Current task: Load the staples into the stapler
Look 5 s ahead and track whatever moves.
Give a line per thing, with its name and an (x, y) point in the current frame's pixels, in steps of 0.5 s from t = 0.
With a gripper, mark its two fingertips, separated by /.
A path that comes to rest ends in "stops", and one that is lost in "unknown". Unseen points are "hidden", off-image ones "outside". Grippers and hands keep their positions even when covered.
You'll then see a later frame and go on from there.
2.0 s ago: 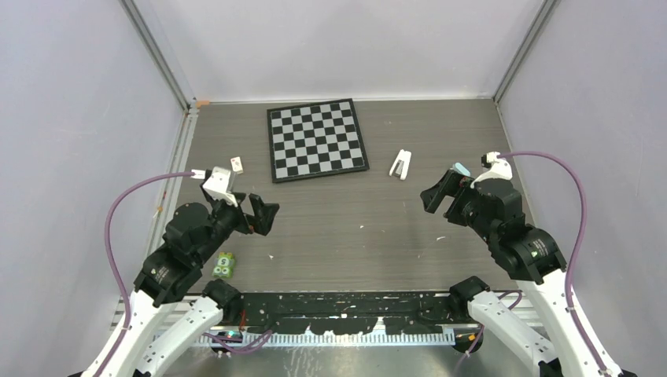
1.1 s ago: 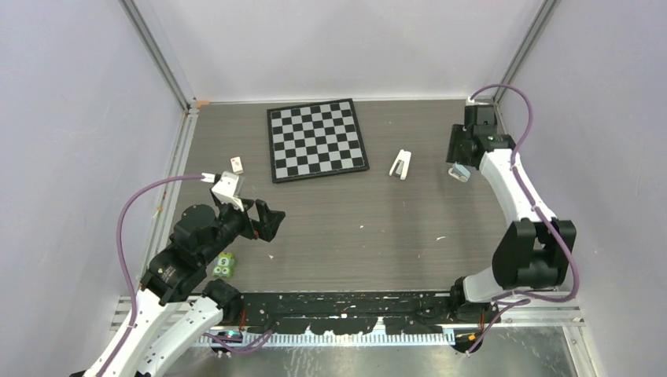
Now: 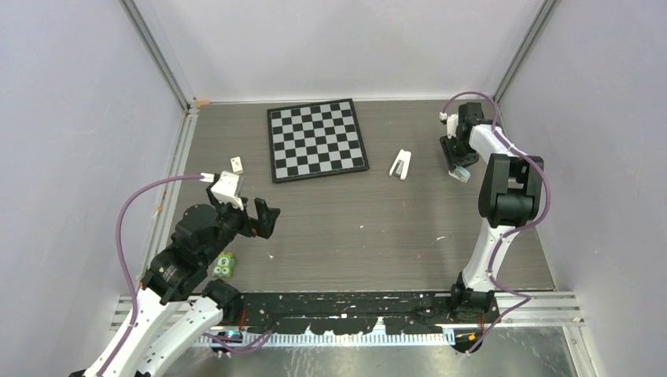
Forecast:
small light-blue stapler: (460, 172) (454, 167) (393, 184) (348, 220) (337, 222) (336, 221) (337, 221) (335, 221) (330, 221) (326, 219) (323, 215)
robot's left gripper: (249, 199)/(279, 208) (253, 201)/(281, 208) (281, 212)/(302, 213) (310, 209)/(325, 207) (317, 212)/(328, 210) (320, 214)/(327, 213) (324, 215)/(330, 213) (326, 213)/(326, 213) (317, 212)/(318, 212) (309, 211)/(310, 210) (303, 203)/(303, 203)
robot's right gripper: (451, 170)/(463, 167) (447, 161)/(455, 159) (389, 179)/(396, 175) (347, 215)/(352, 209) (335, 217)/(339, 211) (331, 216)/(337, 209) (331, 215)/(336, 209) (330, 216)/(335, 210) (332, 218)/(337, 212) (339, 231)/(344, 225) (336, 232)/(348, 221)

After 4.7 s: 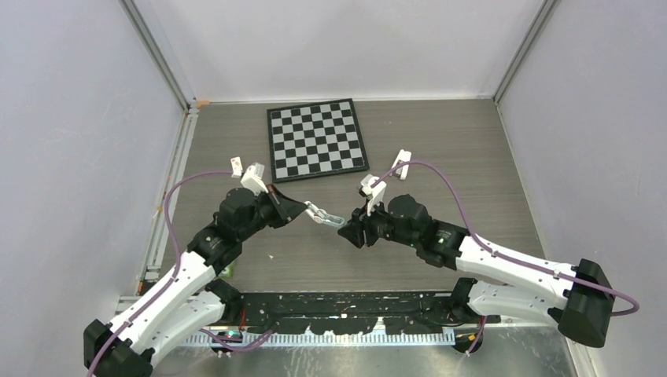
small light-blue stapler: (325, 217) (321, 214) (317, 209) (314, 207) (340, 204) (357, 208) stops
robot's left gripper: (304, 205)/(305, 205) (301, 204)/(301, 204) (296, 200)/(296, 200) (296, 200)/(296, 200) (285, 205)/(300, 200) (278, 205)/(304, 207) (274, 210)/(301, 217) (270, 209)/(298, 218) (263, 206)/(292, 216) (262, 206)/(291, 216) (256, 204)/(286, 213)
robot's right gripper: (339, 232)/(347, 223) (333, 210)/(352, 204) (327, 207)/(344, 211) (323, 208)/(333, 211) (344, 195)/(350, 195) (360, 193)/(366, 191) (351, 198)/(355, 195) (348, 189)/(361, 183) (380, 151)/(405, 158) (391, 159)/(416, 167) (390, 163)/(408, 169)

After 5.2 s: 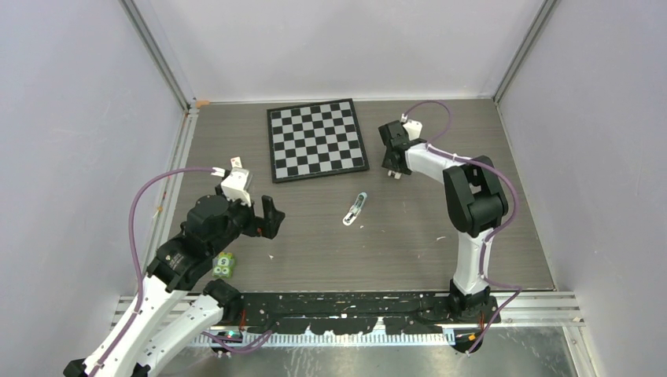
white stapler: (398, 164) (406, 172) (388, 161) (352, 181) (339, 189) (333, 197) (328, 205) (330, 205) (331, 191) (336, 177) (339, 170)
robot's left gripper: (254, 204)/(284, 212) (266, 210)/(292, 213) (290, 204)/(310, 198) (300, 187)/(318, 179) (321, 182)/(336, 175) (322, 184)/(326, 183) (324, 194)/(328, 196) (330, 195)/(332, 198) (311, 192)/(324, 202) (312, 188)/(326, 196) (318, 184)/(332, 192)
robot's right gripper: (392, 166)/(404, 169) (401, 174)/(413, 176) (382, 170)/(395, 171) (348, 193)/(360, 189) (329, 195)/(341, 190) (324, 203)/(344, 193) (341, 208)/(351, 198) (332, 221)/(333, 217) (331, 207)/(336, 204) (335, 185)/(343, 184) (337, 183)/(345, 184)

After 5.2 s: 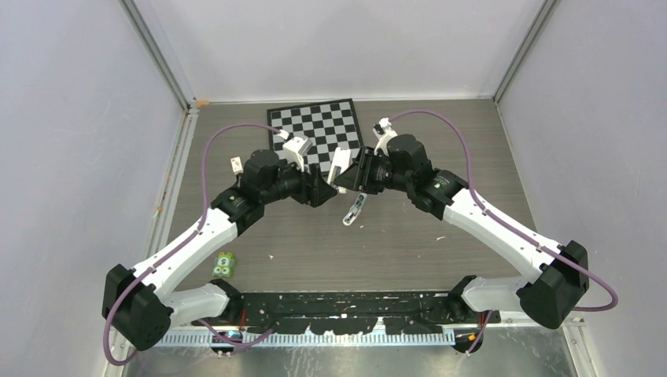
white stapler: (340, 169) (343, 172) (347, 189) (352, 202) (355, 213) (352, 212) (345, 208) (333, 197) (323, 184) stops
robot's left gripper: (321, 183)/(336, 190) (321, 180)/(330, 186) (304, 172)/(317, 180) (323, 194)/(336, 212) (339, 201)/(344, 216) (347, 204)/(350, 213) (344, 211)/(345, 216) (324, 193)/(329, 196) (316, 184)/(322, 185) stops
robot's right gripper: (336, 183)/(343, 184) (336, 186)/(343, 187) (343, 207)/(350, 206) (349, 220)/(355, 217) (355, 231)/(358, 225) (350, 229)/(353, 223) (346, 228)/(349, 222) (347, 214)/(359, 202) (335, 215)/(350, 199) (330, 200)/(343, 187) (330, 204)/(342, 192)

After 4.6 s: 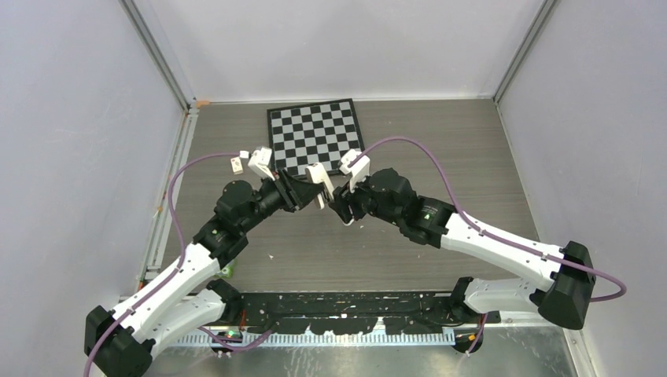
white stapler: (320, 183) (323, 184) (325, 189) (324, 195) (326, 196) (326, 199) (325, 197) (325, 195) (327, 188) (332, 180) (331, 178)
robot's left gripper: (316, 185)/(322, 185) (318, 187)/(324, 187) (319, 194)/(325, 194) (318, 199)/(324, 200) (319, 199)/(325, 200) (319, 201)/(325, 202) (319, 202)/(325, 203) (317, 200)/(323, 201) (319, 194)/(325, 194) (320, 191)/(332, 189) (330, 185)/(336, 184)
robot's right gripper: (330, 203)/(344, 189) (333, 204)/(343, 195) (339, 203)/(349, 193) (344, 202)/(355, 191) (344, 208)/(358, 193) (337, 221)/(347, 207) (330, 219)/(340, 203) (334, 210)/(338, 205) (336, 204)/(340, 200) (337, 198)/(341, 196) (336, 197)/(340, 195)

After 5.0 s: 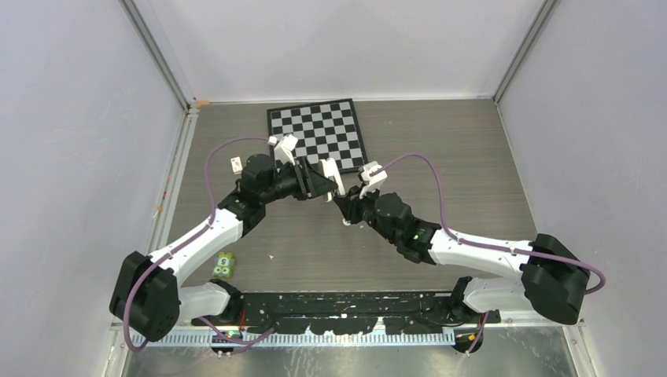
white stapler: (331, 178) (336, 181) (331, 191) (327, 190) (325, 184) (325, 184) (325, 184) (327, 193) (327, 199) stops
robot's left gripper: (330, 185)/(336, 184) (331, 189)/(336, 189) (327, 197)/(332, 197) (325, 197)/(330, 197) (324, 191)/(329, 190) (323, 192)/(328, 191) (321, 195)/(326, 195) (321, 207)/(326, 208) (319, 216)/(324, 217) stops
robot's right gripper: (336, 197)/(340, 195) (346, 197)/(351, 195) (366, 183)/(374, 180) (347, 202)/(359, 193) (329, 213)/(343, 200) (327, 202)/(337, 194) (338, 196)/(347, 189) (351, 194)/(363, 184) (352, 194)/(367, 182) (350, 188)/(367, 175) (351, 186)/(369, 172)

